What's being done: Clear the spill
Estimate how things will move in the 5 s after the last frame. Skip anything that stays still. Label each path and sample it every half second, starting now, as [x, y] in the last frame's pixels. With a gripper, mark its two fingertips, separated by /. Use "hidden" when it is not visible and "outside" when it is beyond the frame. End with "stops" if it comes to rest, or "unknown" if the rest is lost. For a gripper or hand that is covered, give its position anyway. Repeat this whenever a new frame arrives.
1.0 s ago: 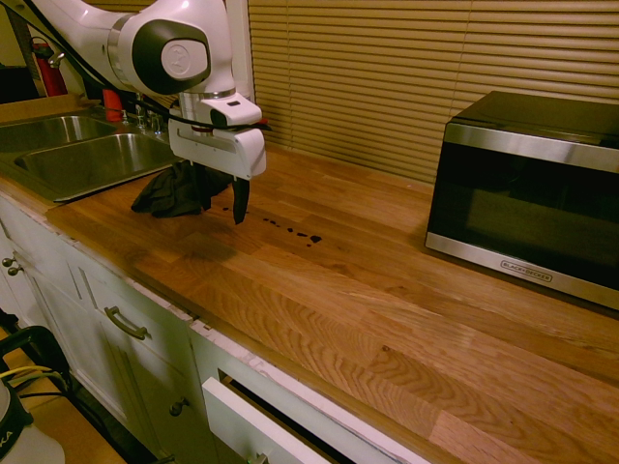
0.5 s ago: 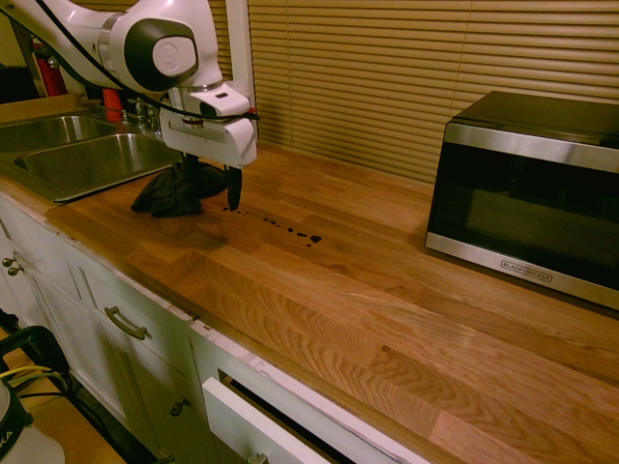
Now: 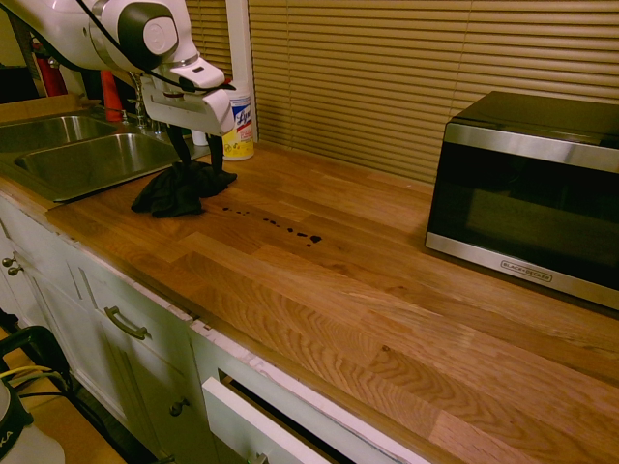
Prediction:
dark cloth: [182, 188] [182, 188] [182, 188] [182, 188] [182, 188] [187, 191] [207, 199] [233, 210] [262, 223] [287, 241] [287, 242]
robot gripper: [187, 165]/[218, 174] [171, 157]/[201, 166] [163, 174]/[193, 180] [165, 178]/[192, 183] [170, 180]/[189, 183] [180, 179]/[193, 182] [201, 186]/[212, 189] [227, 196]/[239, 201] [257, 208]/[269, 213] [283, 222]/[296, 228] [279, 222]/[291, 228]

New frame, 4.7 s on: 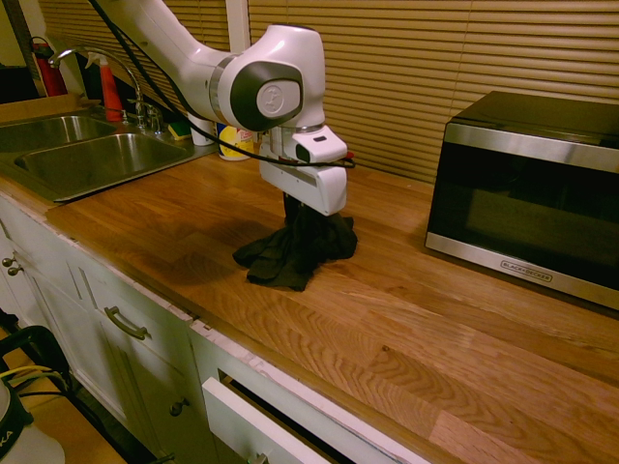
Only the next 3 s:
dark cloth: [297, 249] [278, 236] [253, 220] [221, 204] [190, 187] [179, 181] [177, 182]
robot gripper: [294, 229]/[307, 236] [266, 215]/[278, 221] [235, 200]/[246, 204] [200, 183]/[212, 185] [168, 165]/[179, 165] [156, 160]/[168, 160] [156, 158]/[170, 158]

